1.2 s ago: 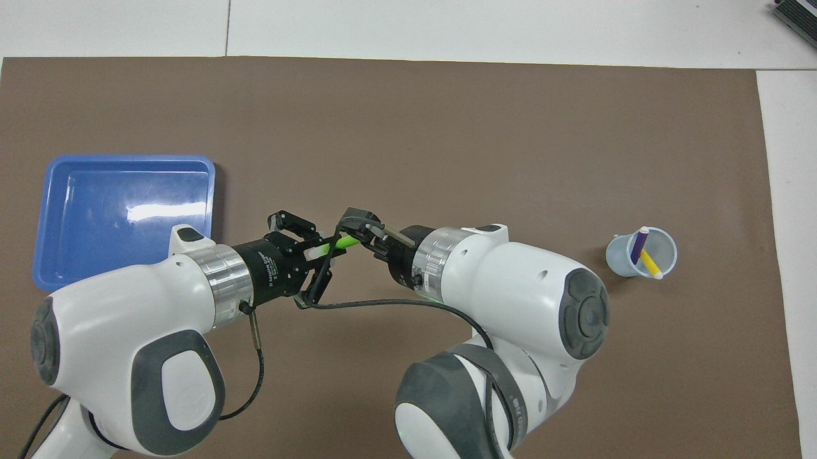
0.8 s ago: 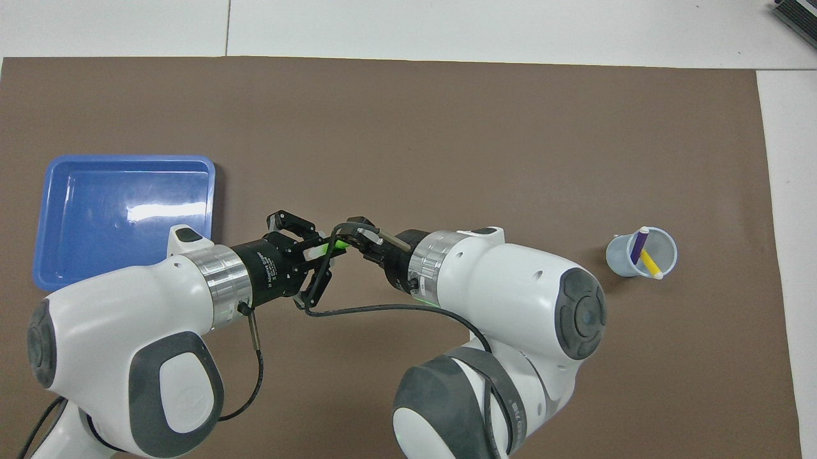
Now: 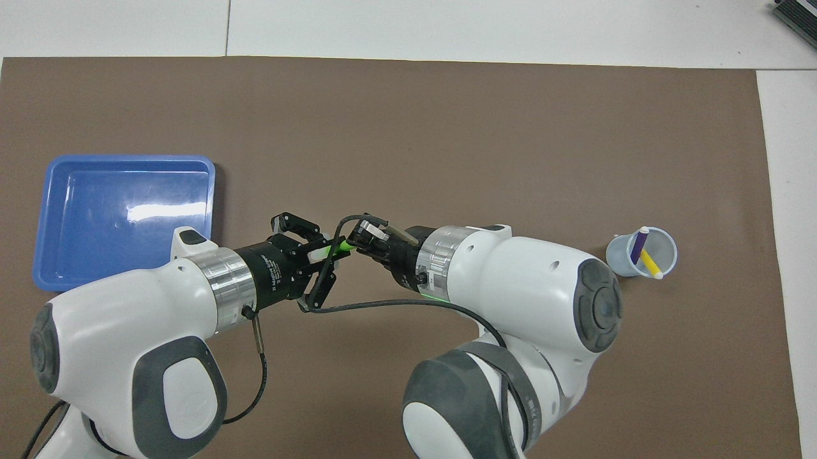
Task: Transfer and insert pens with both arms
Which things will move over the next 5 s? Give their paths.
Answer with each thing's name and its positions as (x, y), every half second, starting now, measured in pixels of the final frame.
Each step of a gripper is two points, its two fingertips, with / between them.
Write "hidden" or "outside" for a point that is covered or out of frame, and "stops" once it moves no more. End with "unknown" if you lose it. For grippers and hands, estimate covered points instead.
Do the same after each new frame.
green pen: (336, 250) (357, 244) (443, 261) (579, 256) (654, 235) (647, 241) (642, 240) (641, 241) (641, 241) (637, 244) (633, 249)
robot's left gripper: (341, 238)/(344, 249) (332, 228)/(344, 259) (310, 245)/(312, 271) (231, 283)/(219, 303) (163, 302)/(129, 318) (108, 293)/(52, 306) (85, 259)/(24, 269) (97, 236)/(33, 241) (100, 206)/(30, 204) (88, 198)/(15, 196) (84, 192)/(10, 189)
robot's right gripper: (362, 245)/(354, 239) (379, 239)/(372, 232) (460, 252)/(451, 251) (590, 242)/(581, 246) (657, 225)/(650, 232) (654, 233)/(646, 241) (677, 217)/(641, 250) (705, 224)/(657, 258) (701, 229)/(646, 258) (687, 223)/(633, 251) (689, 221)/(633, 245)

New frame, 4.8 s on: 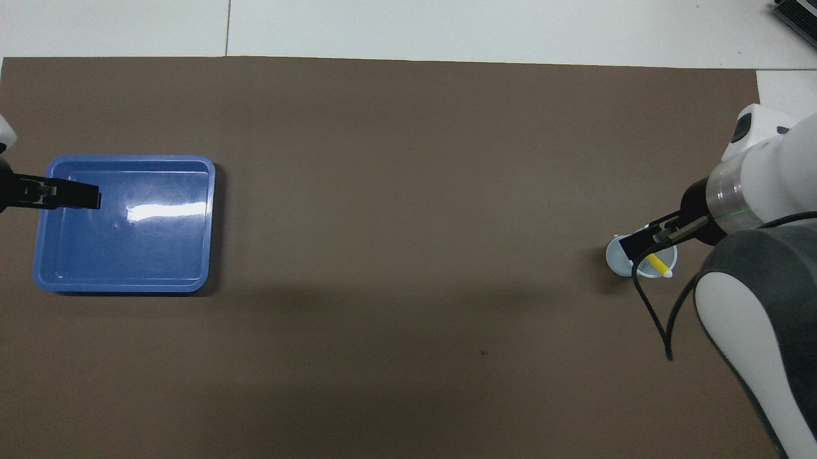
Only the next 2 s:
robot's left gripper: (92, 199)/(20, 196) (84, 191)/(10, 188) (80, 191)/(6, 189) (71, 191)/outside (71, 192)/outside

